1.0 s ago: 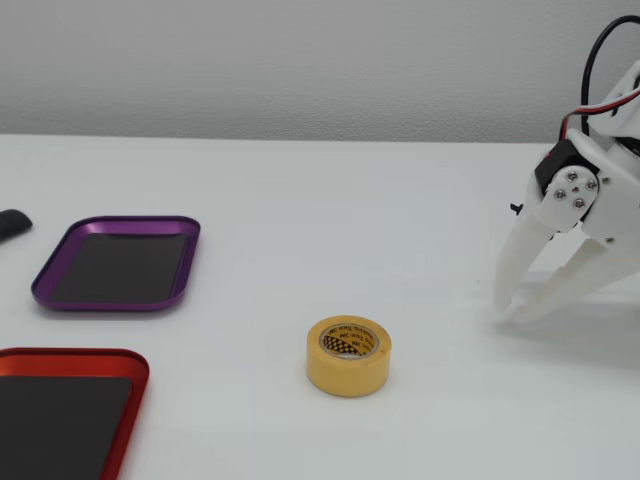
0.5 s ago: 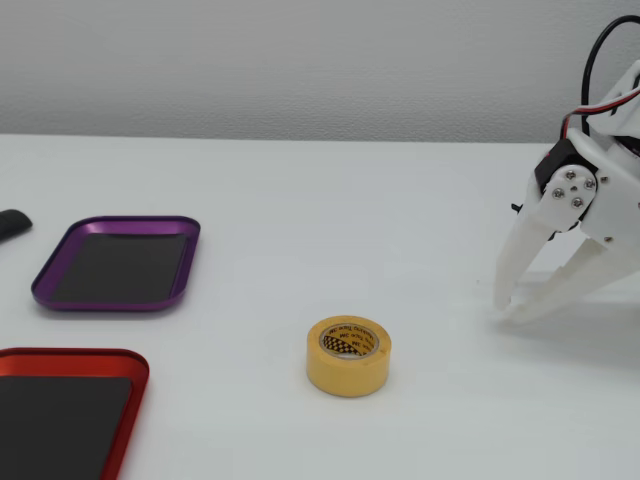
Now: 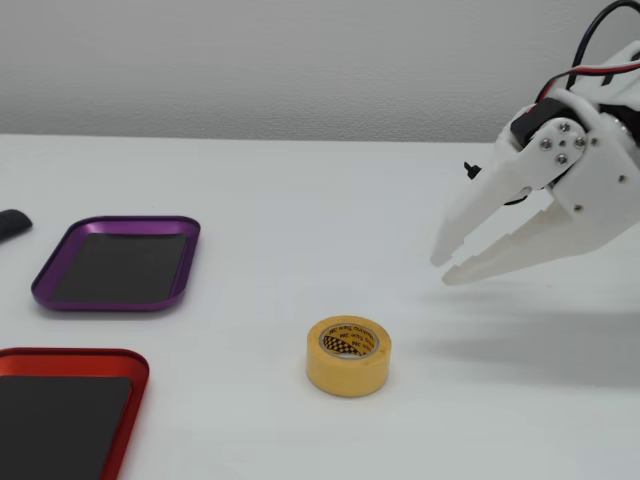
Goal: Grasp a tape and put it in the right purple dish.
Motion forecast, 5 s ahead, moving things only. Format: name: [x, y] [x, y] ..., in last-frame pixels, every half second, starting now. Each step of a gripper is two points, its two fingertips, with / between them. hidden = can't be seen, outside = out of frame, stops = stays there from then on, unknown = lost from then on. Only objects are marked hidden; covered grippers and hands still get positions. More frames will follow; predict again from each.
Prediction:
yellow tape roll: [349, 356] [349, 356] [349, 356] [356, 354] [379, 340] [384, 319] [385, 313] [385, 313] [385, 313] [406, 313] [404, 313]
white robot gripper: [435, 264]/[445, 281] [429, 231]/[474, 258] [406, 328]/[474, 331] [375, 366]/[436, 368] [358, 375]/[420, 373] [329, 323]/[397, 325] [335, 301]/[397, 302] [361, 286]/[432, 289] [341, 286]/[435, 297] [350, 312]/[445, 322] [347, 321]/[442, 327]

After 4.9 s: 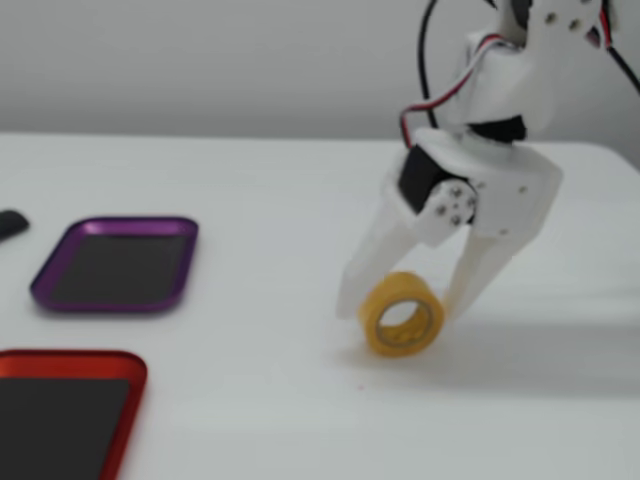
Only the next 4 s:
yellow tape roll: [402, 314] [411, 311] [338, 235] [239, 160] [179, 151] [144, 185] [140, 178] [146, 190] [171, 231]
white robot gripper: [343, 317]/[442, 324] [361, 339]/[442, 340] [279, 250]/[358, 272] [183, 156]/[251, 200] [124, 142]/[190, 189] [91, 180]/[160, 220] [86, 173]/[153, 214] [94, 181]/[163, 221] [125, 205]/[204, 243]

